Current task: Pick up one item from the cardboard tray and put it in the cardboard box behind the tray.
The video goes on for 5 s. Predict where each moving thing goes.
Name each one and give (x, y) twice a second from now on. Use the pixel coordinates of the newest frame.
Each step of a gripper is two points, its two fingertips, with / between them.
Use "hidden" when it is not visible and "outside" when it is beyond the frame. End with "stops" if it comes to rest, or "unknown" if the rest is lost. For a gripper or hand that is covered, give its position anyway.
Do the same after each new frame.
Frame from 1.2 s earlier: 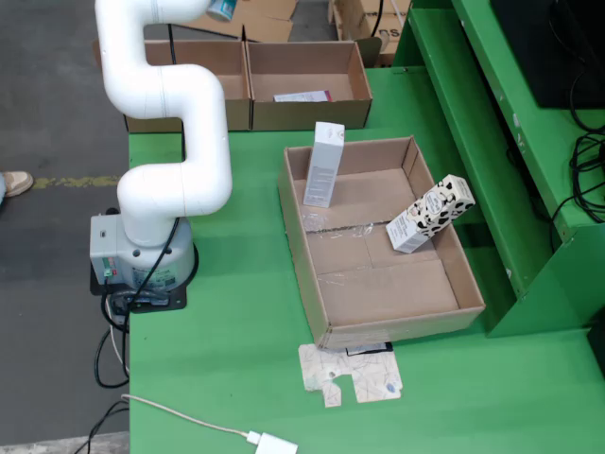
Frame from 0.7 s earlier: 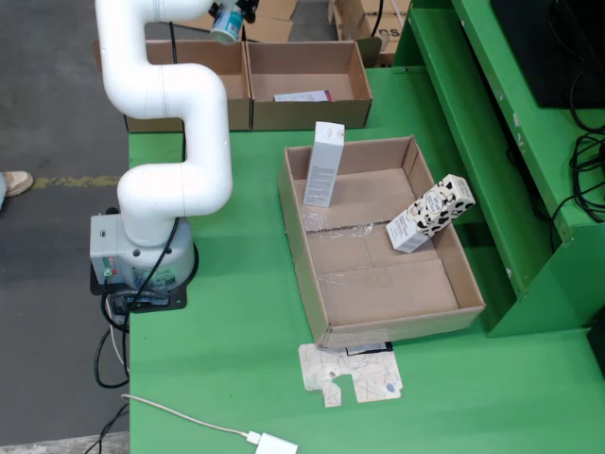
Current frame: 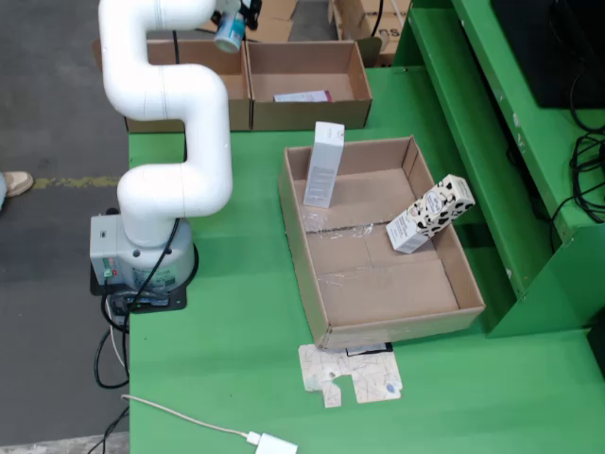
white and teal bottle: (231, 30) (236, 65) (240, 79) (240, 82) (240, 83) (240, 83) (240, 83) (240, 84) (237, 86) stops
black two-finger gripper: (252, 28)/(219, 22) (257, 66)/(224, 61) (260, 84)/(226, 77) (261, 91)/(227, 83) (261, 94)/(227, 85) (261, 94)/(227, 85) (261, 94)/(227, 85) (262, 96)/(226, 88) (267, 103)/(219, 102) (274, 104)/(210, 105) (275, 104)/(209, 105)

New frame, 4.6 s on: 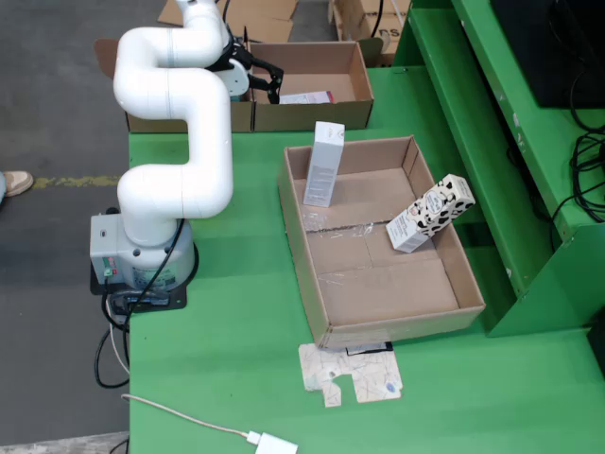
white and teal bottle: (233, 85) (233, 85) (233, 85) (233, 85) (233, 85) (233, 85) (232, 84) (227, 84) (220, 84) stops
black two-finger gripper: (275, 104)/(209, 105) (275, 104)/(209, 105) (275, 104)/(209, 105) (275, 104)/(209, 105) (275, 104)/(209, 105) (277, 101)/(210, 104) (280, 92)/(213, 101) (283, 53)/(221, 74) (282, 12)/(224, 38) outside outside

